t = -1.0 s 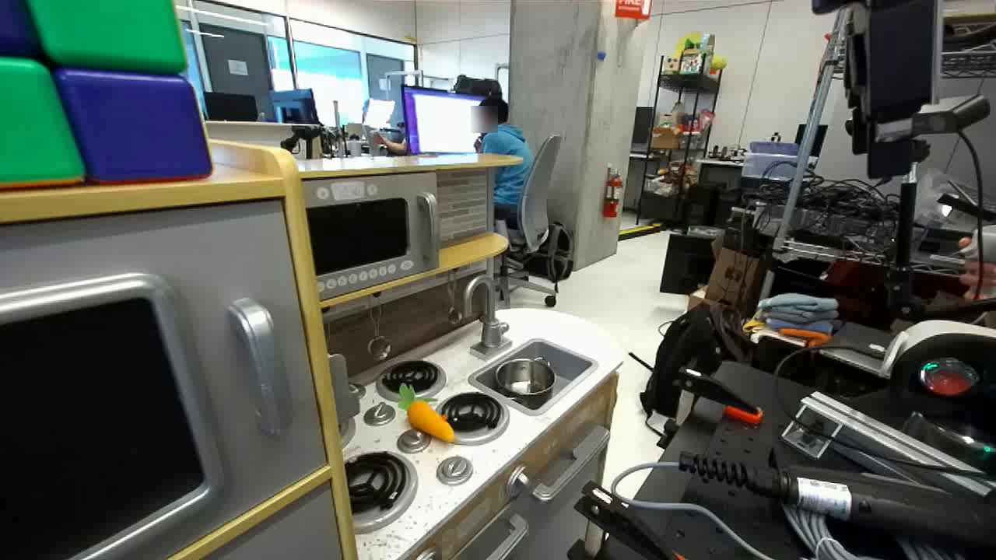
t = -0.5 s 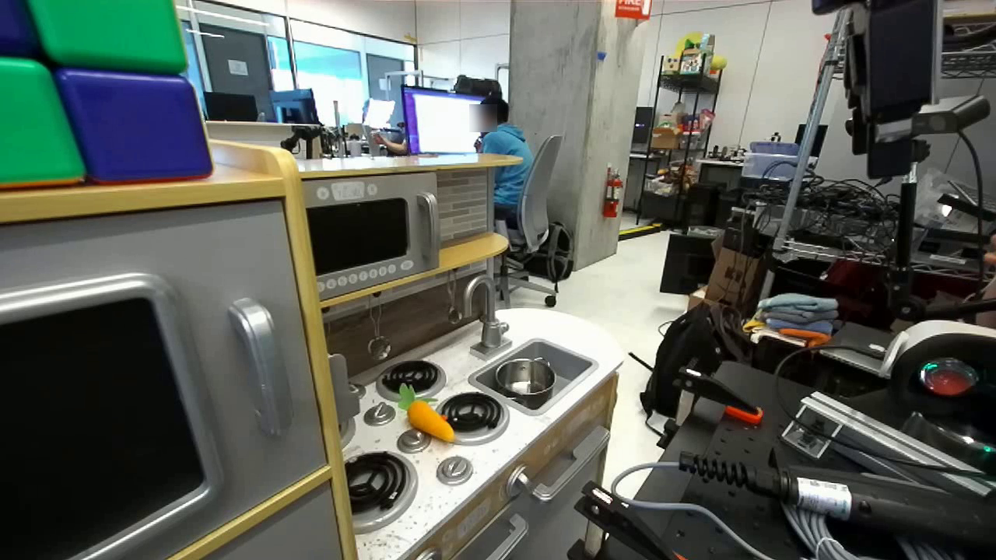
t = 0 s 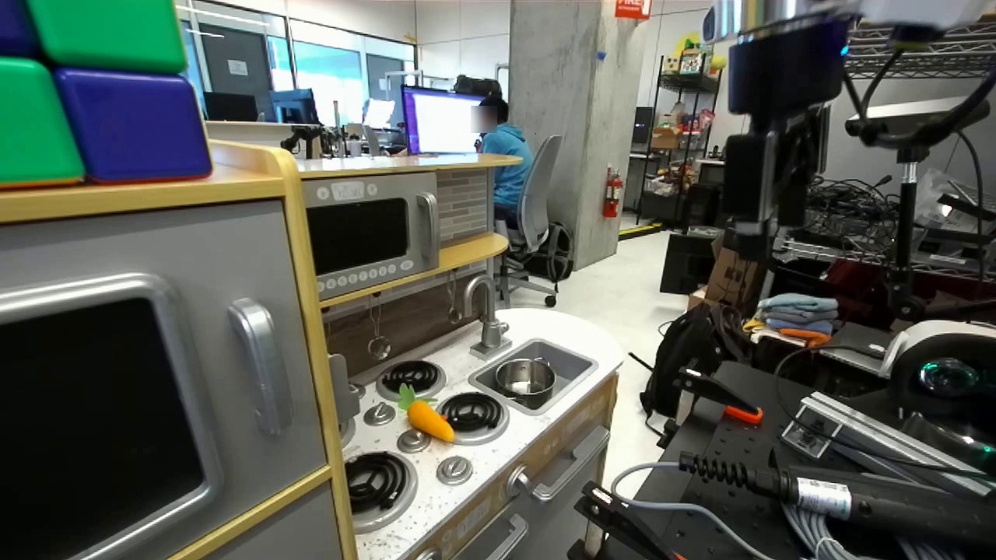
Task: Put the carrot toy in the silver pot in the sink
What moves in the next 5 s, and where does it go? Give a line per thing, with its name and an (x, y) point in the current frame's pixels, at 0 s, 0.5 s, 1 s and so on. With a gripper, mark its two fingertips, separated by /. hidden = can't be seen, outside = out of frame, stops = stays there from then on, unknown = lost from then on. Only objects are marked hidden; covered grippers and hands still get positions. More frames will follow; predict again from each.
gripper: (790, 225)/(755, 257) (682, 291)/(627, 312) (617, 300)/(560, 313) (609, 302)/(551, 313) (563, 346)/(507, 354) (544, 379)/(496, 404) (521, 356)/(473, 377) (487, 385)/(436, 395) (463, 410)/(410, 417) (450, 417)/(415, 421) (435, 411)/(427, 412)

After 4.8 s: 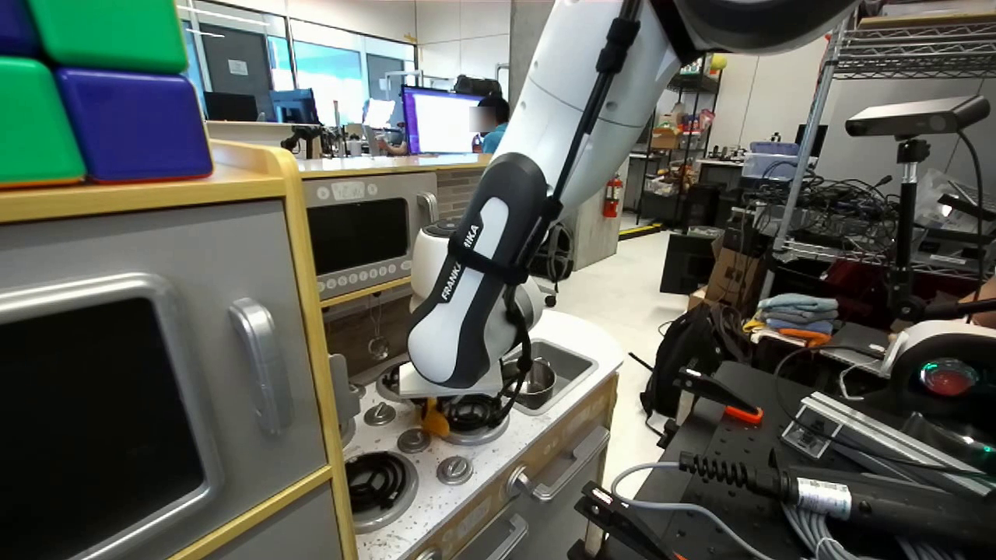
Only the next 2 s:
orange carrot toy: (434, 417) (450, 398) (476, 390) (503, 383) (529, 376)
gripper: (442, 413)/(424, 416) (448, 398)/(443, 399) (515, 351)/(512, 351) (527, 352)/(512, 351) (550, 350)/(508, 358)

